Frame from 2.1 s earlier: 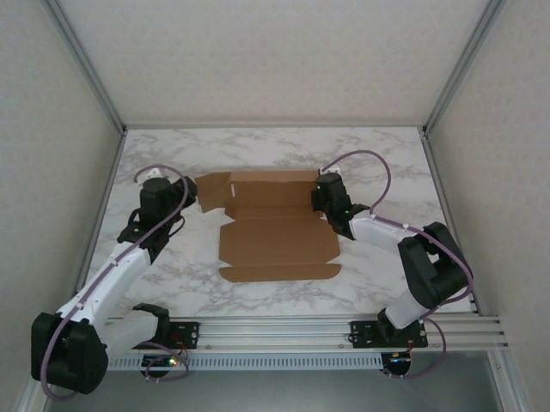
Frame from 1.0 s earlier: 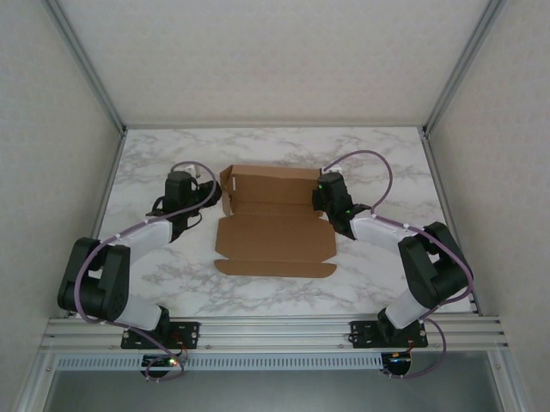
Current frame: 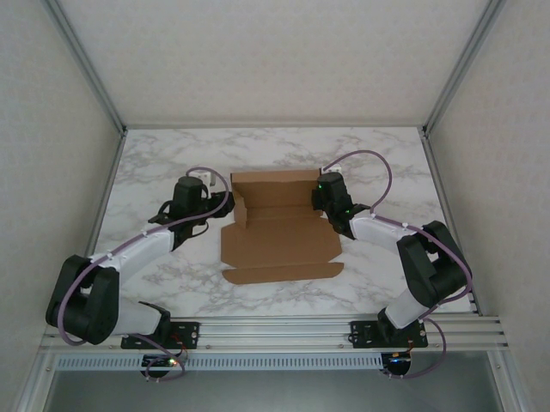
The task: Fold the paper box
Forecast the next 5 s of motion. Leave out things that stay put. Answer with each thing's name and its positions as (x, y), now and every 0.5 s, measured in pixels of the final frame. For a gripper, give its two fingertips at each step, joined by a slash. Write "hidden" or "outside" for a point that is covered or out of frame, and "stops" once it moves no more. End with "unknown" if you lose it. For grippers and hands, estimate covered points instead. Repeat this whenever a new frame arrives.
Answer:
brown cardboard box: (280, 226) (278, 223) (275, 221) (273, 222) (273, 223) (271, 222) stops
robot's left gripper: (219, 198)/(231, 197) (221, 203)/(234, 203) (224, 195)/(239, 195) (223, 189)/(236, 189) (227, 192)/(236, 192) (228, 189)/(230, 188) (228, 188)/(230, 187) (228, 188)/(230, 188) (223, 191)/(232, 189) (214, 199)/(234, 193) (191, 189)/(210, 181)

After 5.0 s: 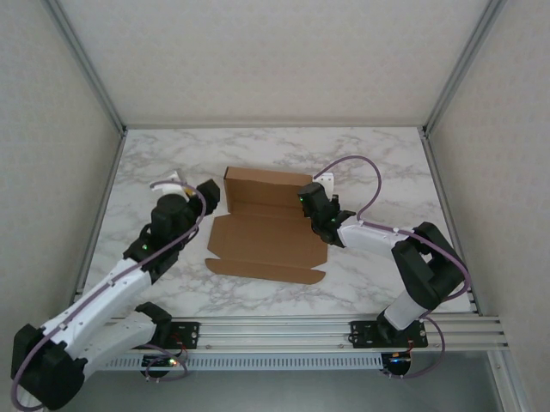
robot's left gripper: (191, 188)/(210, 180) (218, 182)/(235, 176) (220, 193)/(232, 188) (218, 194)/(230, 188) (218, 194)/(230, 188) (218, 193)/(230, 187) (217, 193)/(229, 186) (214, 194)/(230, 186) (193, 191)/(213, 186) (199, 206)/(218, 207) (208, 202)/(226, 203)
robot's right gripper: (319, 196)/(321, 196) (319, 195)/(321, 195) (317, 195)/(319, 195) (311, 209)/(330, 207) (318, 193)/(343, 193) (317, 186)/(335, 190) (321, 190)/(340, 190) (310, 214)/(326, 211) (311, 206)/(324, 204) (309, 200)/(321, 198) (311, 200)/(322, 199)

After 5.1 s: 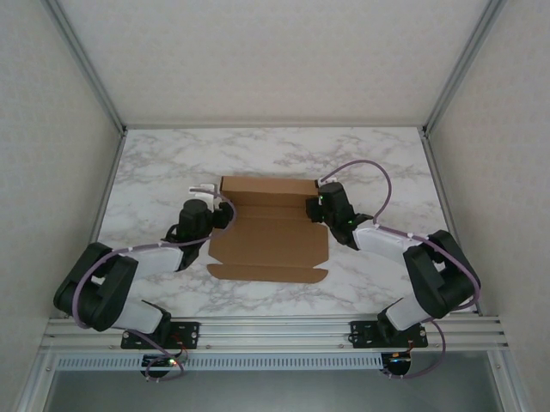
robot's left gripper: (210, 199)/(227, 200) (218, 196)/(230, 197) (216, 197)/(231, 197) (210, 204)/(229, 202) (215, 205)/(229, 204) (222, 201)/(224, 201) (220, 198)/(225, 197) (209, 198)/(233, 196) (202, 198)/(224, 196) (198, 188)/(217, 183) (203, 198)/(216, 193)
robot's right gripper: (311, 201)/(321, 200) (309, 200)/(317, 199) (312, 199)/(316, 199) (313, 201)/(316, 201) (315, 202)/(317, 202) (315, 205)/(317, 205) (311, 207)/(314, 207) (298, 200)/(320, 199) (296, 200)/(322, 196) (301, 190)/(325, 188) (301, 191)/(322, 190)

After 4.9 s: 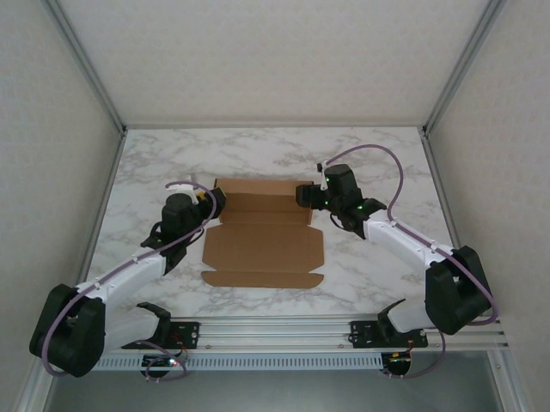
brown cardboard box: (263, 233) (263, 233) (264, 231) (264, 229) (266, 220) (271, 202) (276, 194) stops
robot's left gripper: (203, 193)/(218, 189) (199, 193)/(219, 187) (172, 182)/(195, 173) (159, 183)/(183, 172) (160, 184)/(184, 173) (149, 185)/(174, 172) (148, 186)/(173, 172) (150, 185)/(176, 172) stops
robot's right gripper: (301, 191)/(322, 190) (300, 188)/(321, 183) (286, 185)/(288, 184) (288, 188)/(288, 188) (292, 179)/(292, 179) (308, 174)/(308, 174) (311, 210)/(318, 212) (303, 197)/(320, 199) (299, 196)/(315, 195) (313, 203)/(320, 205) (287, 220)/(302, 233)

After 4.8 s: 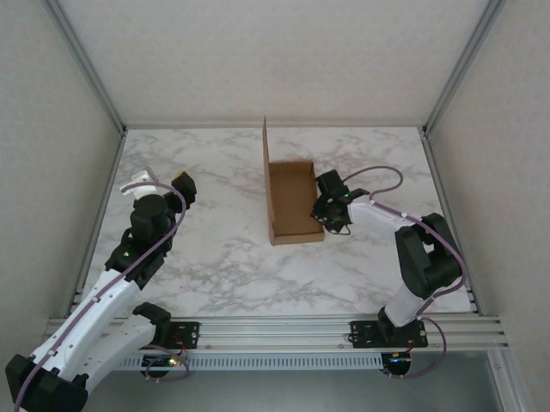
brown cardboard box: (290, 196) (262, 196) (262, 196) (262, 196) (253, 186) (252, 193) (254, 199) (254, 199) (256, 199) stops
robot's left gripper: (154, 187)/(180, 173) (154, 187)/(180, 173) (155, 187)/(181, 173) (158, 187)/(185, 174) (159, 187)/(185, 175) (161, 187)/(188, 175) (160, 187)/(187, 175) (160, 188)/(187, 176) (159, 188)/(186, 175) (158, 188)/(186, 175) (165, 188)/(194, 176)
robot's right gripper: (317, 216)/(323, 220) (278, 221)/(296, 235) (284, 178)/(305, 173) (285, 168)/(303, 158) (290, 174)/(296, 171) (301, 205)/(306, 203) (295, 192)/(307, 188) (296, 202)/(303, 199) (301, 207)/(304, 206) (307, 207)/(312, 204) (300, 204)/(318, 199)

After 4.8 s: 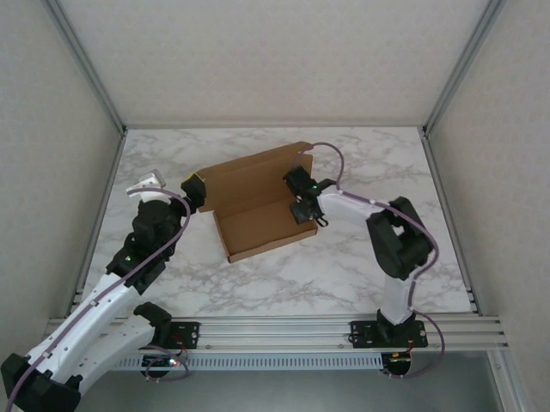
robot's left gripper: (162, 187)/(191, 174) (167, 185)/(196, 175) (150, 192)/(178, 176) (143, 191)/(168, 171) (146, 190)/(168, 169) (167, 185)/(186, 165) (171, 189)/(187, 168) (165, 190)/(182, 170) (165, 176)/(189, 172) (177, 184)/(204, 192) (187, 186)/(208, 195)
robot's right gripper: (302, 214)/(316, 208) (304, 174)/(323, 168) (310, 162)/(325, 152) (302, 166)/(313, 152) (300, 166)/(304, 159) (300, 168)/(300, 167) (293, 163)/(293, 163) (293, 164)/(293, 164) (304, 170)/(304, 169) stops

